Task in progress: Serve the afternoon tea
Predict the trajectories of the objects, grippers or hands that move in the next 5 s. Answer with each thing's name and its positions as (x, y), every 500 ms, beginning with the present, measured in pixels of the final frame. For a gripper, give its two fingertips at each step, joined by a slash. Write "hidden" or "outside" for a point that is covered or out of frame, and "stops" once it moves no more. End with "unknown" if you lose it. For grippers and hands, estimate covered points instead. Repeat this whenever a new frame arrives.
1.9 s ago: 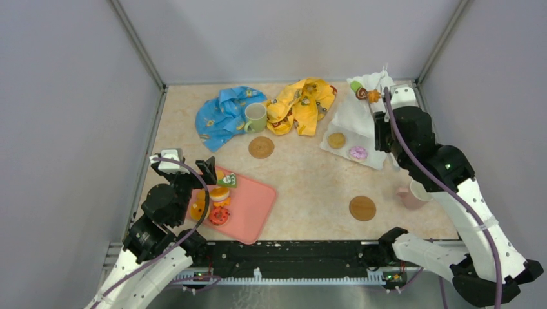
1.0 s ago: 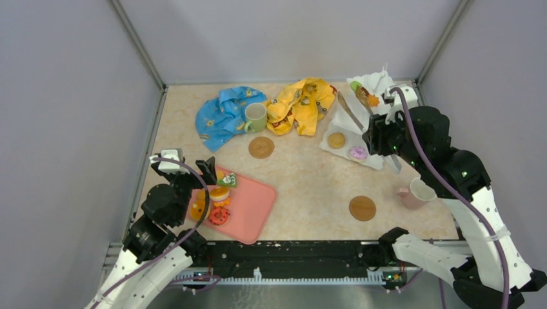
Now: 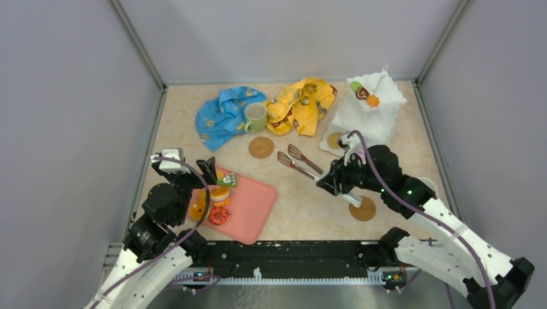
metal serving tongs: (320, 175) (289, 187) (259, 200) (252, 197) (249, 197) (250, 195) (252, 192) (280, 190) (312, 190) (317, 199) (318, 201)
robot's left gripper: (185, 157)/(213, 156) (181, 158)/(210, 156) (164, 145)/(194, 142) (163, 145)/(193, 144) (162, 148)/(192, 146) (165, 149)/(194, 147) (169, 150)/(198, 149) (176, 153)/(205, 152) (186, 159)/(214, 158) stops
robot's right gripper: (318, 182)/(324, 177) (280, 204)/(284, 195) (265, 209)/(268, 197) (256, 205)/(258, 193) (255, 205)/(256, 195) (254, 201)/(256, 192) (257, 199)/(259, 192) (279, 195)/(283, 190) (310, 195)/(319, 192) (312, 203)/(324, 201) (312, 207)/(328, 203)

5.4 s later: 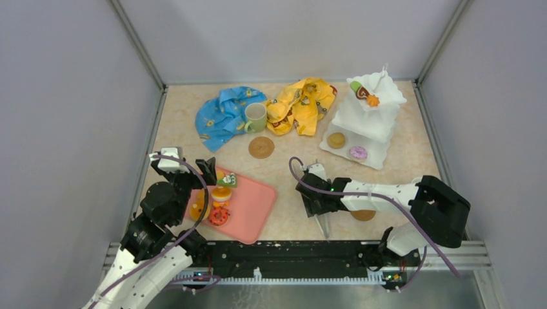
metal serving tongs: (318, 201) (318, 201) (315, 194) (299, 191) (274, 194) (251, 203) (245, 201) (242, 199) (244, 197) (267, 185) (314, 164)
round orange tart: (221, 195) (221, 195) (221, 195) (221, 195) (221, 195) (221, 195) (220, 193) (217, 192) (217, 190) (240, 170) (293, 138)
robot's left gripper: (185, 157)/(214, 157) (185, 157)/(213, 157) (185, 158)/(213, 157) (185, 158)/(213, 157) (182, 158)/(211, 157) (175, 159)/(204, 157) (174, 160)/(203, 156) (175, 160)/(203, 157) (175, 160)/(203, 157) (175, 160)/(203, 157) (184, 159)/(212, 158)
robot's right gripper: (311, 210)/(325, 206) (311, 210)/(321, 206) (313, 199)/(321, 196) (305, 197)/(313, 192) (275, 202)/(282, 195) (260, 212)/(265, 203) (257, 211)/(261, 201) (254, 209)/(258, 200) (254, 207)/(258, 199) (264, 202)/(269, 194) (312, 173)/(321, 169)

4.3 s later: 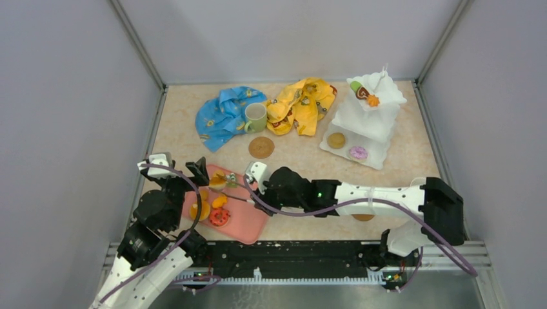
metal serving tongs: (248, 194) (295, 173) (338, 158) (350, 151) (327, 179) (311, 197) (318, 200) (323, 202) (324, 200) (324, 199) (320, 206)
round orange tart: (218, 184) (271, 151) (322, 129) (323, 146) (302, 180) (296, 190) (299, 188) (303, 185) stops
robot's left gripper: (175, 160)/(203, 157) (177, 159)/(206, 157) (188, 158)/(216, 158) stops
robot's right gripper: (256, 204)/(260, 195) (287, 186)/(294, 181) (336, 166)/(346, 164) (347, 154)/(356, 152) (324, 180)/(330, 177) (313, 207)/(318, 203) (318, 212)/(325, 207) (321, 210)/(330, 205) stops

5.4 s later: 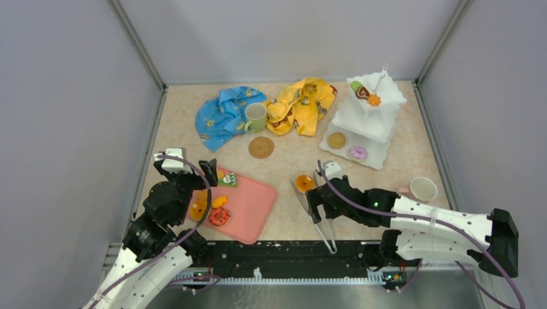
metal serving tongs: (317, 211) (317, 211) (318, 211) (320, 212) (324, 205) (334, 188) (355, 165) (368, 153) (363, 146) stops
round orange tart: (305, 184) (305, 184) (306, 183) (307, 183) (307, 180) (318, 160) (342, 132) (357, 123) (354, 118) stops
robot's right gripper: (310, 210)/(332, 201) (307, 223)/(330, 213) (311, 223)/(329, 215) (316, 219)/(325, 215) (318, 211)/(329, 208) (327, 191)/(339, 188) (350, 167)/(362, 165) (361, 157)/(373, 156) (356, 149)/(368, 149) stops

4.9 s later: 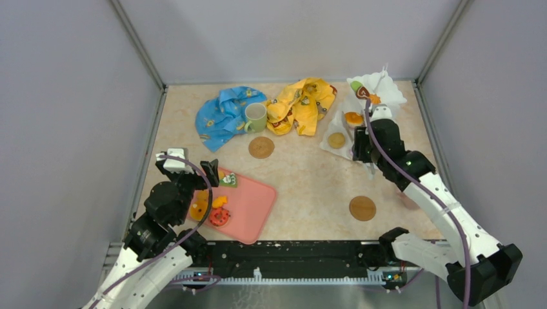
metal serving tongs: (362, 143) (362, 143) (362, 143) (367, 146) (365, 146) (361, 148) (343, 159) (291, 184) (271, 187) (263, 185) (260, 184)
robot's right gripper: (356, 147)/(367, 147) (354, 147)/(369, 146) (357, 148)/(369, 147) (360, 150)/(373, 149) (358, 147)/(372, 146) (355, 152)/(368, 150) (340, 164)/(351, 160) (288, 194)/(296, 185) (267, 198)/(273, 188) (260, 195)/(266, 185) (258, 194)/(264, 183)

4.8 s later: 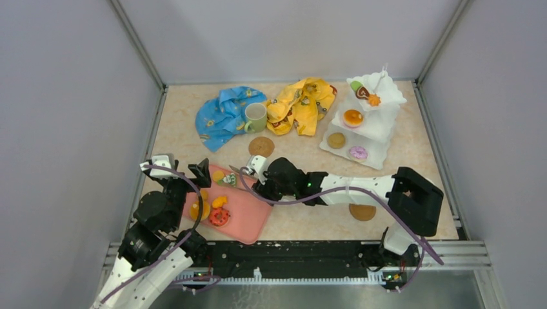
metal serving tongs: (261, 184) (258, 184) (259, 185) (284, 172) (327, 161) (357, 156) (377, 155) (382, 156) (382, 156) (381, 157) (376, 159)
green cake slice: (227, 180) (227, 180) (227, 178) (256, 154) (305, 135) (341, 126) (365, 123) (371, 125) stops
robot's right gripper: (260, 195)/(265, 185) (260, 196)/(266, 186) (262, 195)/(266, 187) (278, 179)/(284, 173) (328, 169)/(337, 165) (359, 159)/(369, 157) (372, 158)/(382, 157) (376, 161)/(387, 160) (376, 160)/(390, 159) (377, 157)/(392, 156) (370, 162)/(382, 159)

